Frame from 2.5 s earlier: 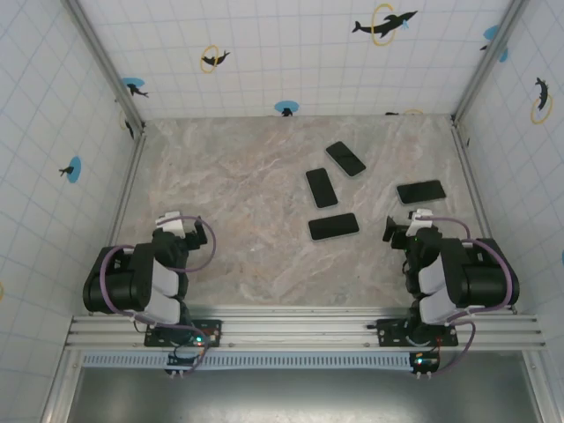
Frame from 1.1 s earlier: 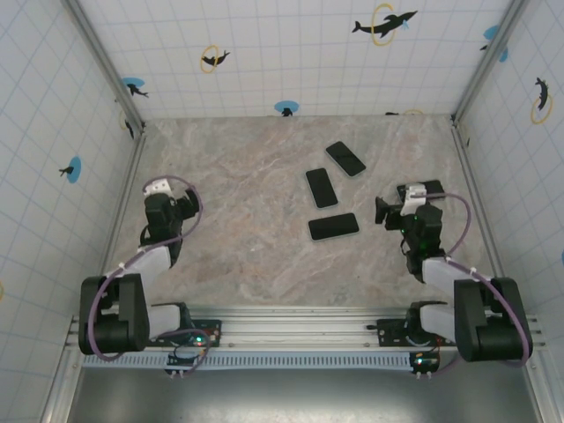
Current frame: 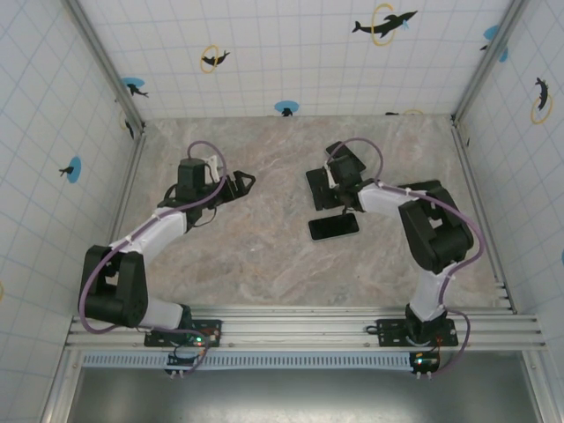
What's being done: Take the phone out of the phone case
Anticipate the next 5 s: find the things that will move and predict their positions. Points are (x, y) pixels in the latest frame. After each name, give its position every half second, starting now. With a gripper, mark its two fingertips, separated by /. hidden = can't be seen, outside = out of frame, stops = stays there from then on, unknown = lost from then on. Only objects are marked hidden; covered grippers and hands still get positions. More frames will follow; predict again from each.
black phone: (322, 188) (321, 188) (321, 188) (318, 184) (315, 179) (311, 175) (303, 178) (298, 181) (298, 181) (292, 180) (290, 172)
light blue phone case: (322, 189) (321, 189) (321, 189) (318, 184) (315, 180) (311, 176) (303, 179) (298, 182) (298, 182) (292, 181) (290, 173)
robot's left gripper: (233, 188)/(254, 179) (231, 191)/(252, 182) (229, 192)/(251, 183) (229, 196)/(251, 187) (231, 194)/(252, 185) (254, 176)/(270, 167) (281, 169)/(290, 163) (281, 168)/(290, 163) (278, 173)/(288, 168) (287, 168)/(290, 167) (287, 162)/(289, 161)
robot's right gripper: (315, 197)/(342, 191) (311, 196)/(336, 191) (312, 194)/(334, 188) (314, 195)/(334, 190) (314, 196)/(335, 192) (300, 182)/(320, 179) (287, 188)/(307, 184) stops

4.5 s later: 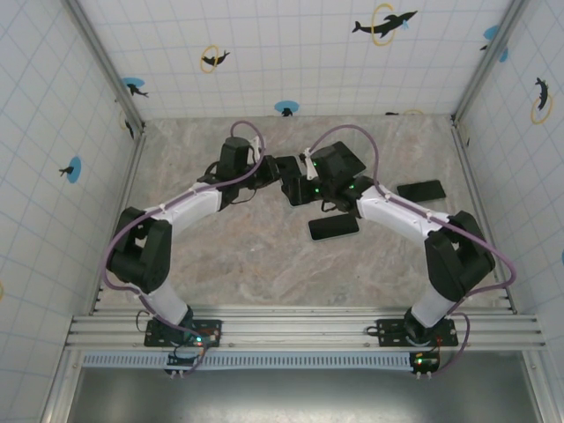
black phone: (293, 181) (290, 173) (284, 148) (280, 136) (281, 136) (279, 131) (278, 132) (283, 131) (278, 140) (278, 157) (279, 166)
light blue phone case: (293, 182) (290, 173) (284, 149) (280, 137) (281, 137) (279, 132) (278, 133) (283, 132) (278, 141) (278, 157) (279, 166)
robot's left gripper: (286, 169)/(289, 167) (288, 163)/(289, 161) (274, 136)/(275, 134) (270, 124)/(270, 122) (271, 124)/(271, 122) (269, 121)/(269, 119) (268, 121)/(268, 119) (272, 120)/(271, 117) (269, 123)/(270, 122) (278, 144)/(278, 145) (279, 151)/(279, 153)
robot's right gripper: (283, 188)/(303, 184) (283, 188)/(306, 183) (291, 184)/(308, 184) (289, 168)/(294, 172) (285, 163)/(288, 165) (284, 157)/(285, 158) (282, 160)/(284, 159) (289, 162)/(291, 162) (301, 166)/(309, 163) (303, 182)/(307, 170) (288, 201)/(289, 192)

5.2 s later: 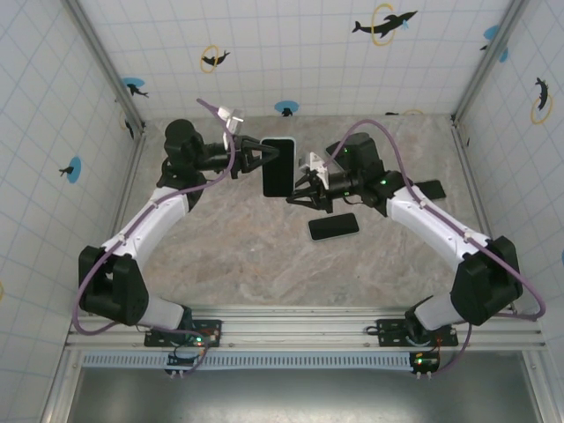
black phone: (279, 167) (278, 167) (274, 166) (273, 165) (274, 163) (275, 158) (275, 151) (275, 153) (278, 154) (281, 155) (283, 155)
light blue phone case: (279, 167) (278, 167) (274, 166) (273, 165) (274, 163) (275, 158) (275, 151) (275, 153) (278, 154) (281, 156) (283, 156)
robot's left gripper: (278, 151)/(278, 153) (277, 150)/(277, 152) (275, 151)/(274, 153) (273, 150)/(273, 151) (275, 148)/(275, 149) (275, 136)/(275, 136) (270, 132)/(270, 131) (270, 136)/(270, 135) (271, 138)/(270, 134) (271, 142)/(270, 130) (261, 154)/(262, 139)
robot's right gripper: (287, 200)/(287, 193) (285, 201)/(285, 196) (284, 198)/(284, 194) (283, 192)/(283, 188) (280, 189)/(281, 181) (284, 183)/(287, 174) (286, 173)/(288, 171) (287, 167)/(289, 168) (287, 167)/(287, 167) (290, 169)/(290, 170) (293, 166)/(293, 167)

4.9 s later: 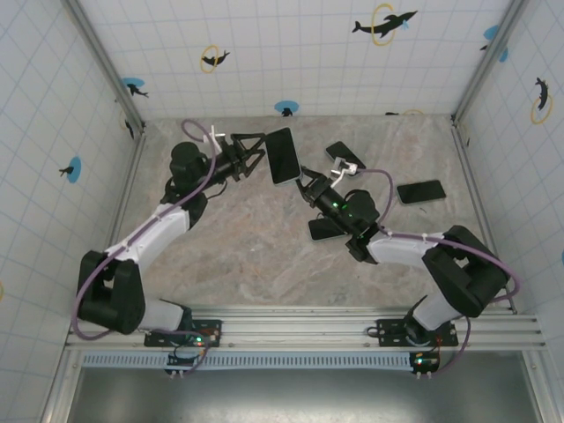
black phone: (283, 156) (285, 151) (286, 150) (285, 151) (285, 150) (285, 147) (285, 146) (276, 147) (246, 150) (219, 172) (203, 183)
light blue phone case: (283, 157) (285, 153) (286, 152) (285, 152) (285, 152) (285, 152) (286, 152) (295, 144) (298, 143) (295, 152) (289, 162)
robot's left gripper: (264, 151)/(265, 137) (268, 178)/(270, 161) (279, 181)/(278, 164) (285, 177)/(283, 160) (284, 173)/(282, 159) (283, 163)/(282, 156) (283, 159)/(283, 157) (274, 159)/(274, 157) (236, 163)/(236, 161) (212, 187)/(213, 186) (202, 197)/(203, 196)
robot's right gripper: (293, 166)/(293, 167) (293, 161)/(293, 162) (294, 161)/(294, 162) (293, 162)/(293, 163) (293, 160)/(293, 161) (292, 160)/(292, 161) (292, 161)/(293, 162) (304, 154)/(305, 155) (305, 157)/(306, 158) (301, 167)/(301, 168) (294, 175)/(295, 176)

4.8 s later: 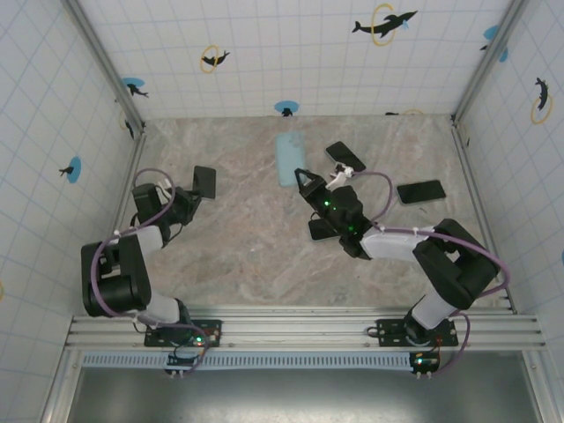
light blue phone case: (291, 159) (286, 166) (284, 167) (284, 168) (284, 172) (282, 175) (275, 178) (265, 181) (250, 182) (235, 184) (229, 186)
robot's left gripper: (203, 193)/(203, 192) (200, 195)/(200, 193) (199, 195)/(199, 193) (199, 197)/(200, 194) (199, 206)/(200, 196) (195, 207)/(198, 193) (191, 209)/(196, 192) (188, 215)/(194, 197) (186, 222)/(194, 201) (185, 218)/(193, 197) (188, 218)/(196, 196)
robot's right gripper: (297, 170)/(298, 171) (293, 177)/(294, 178) (291, 178)/(292, 179) (290, 179)/(291, 180) (291, 182)/(292, 183) (291, 185)/(291, 186) (283, 185)/(284, 186) (268, 187)/(270, 188) (249, 189)/(250, 190) (235, 192)/(237, 194) (229, 193)/(234, 196)

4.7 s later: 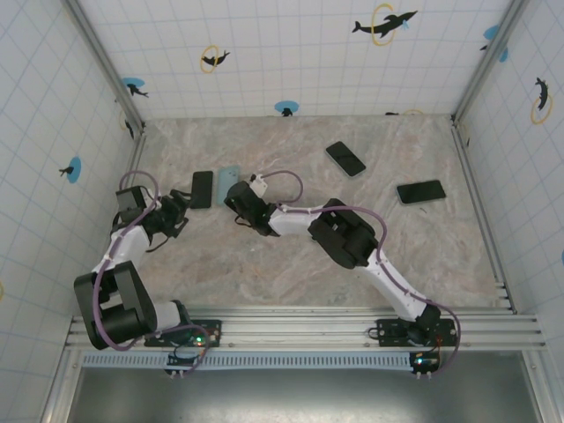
robot's left gripper: (187, 218)/(195, 196) (189, 217)/(198, 196) (191, 215)/(198, 195) (199, 213)/(207, 193) (215, 211)/(225, 193) (220, 212)/(230, 194) (221, 214)/(231, 196) (221, 215)/(231, 197) (221, 215)/(231, 198) (222, 217)/(232, 199) (224, 218)/(235, 201)
robot's right gripper: (230, 192)/(233, 194) (229, 192)/(237, 197) (229, 190)/(244, 192) (261, 180)/(281, 173) (310, 208)/(330, 189) (335, 238)/(346, 210) (340, 240)/(342, 212) (336, 236)/(336, 209) (335, 238)/(335, 215) (337, 238)/(337, 221) (336, 237)/(337, 214)

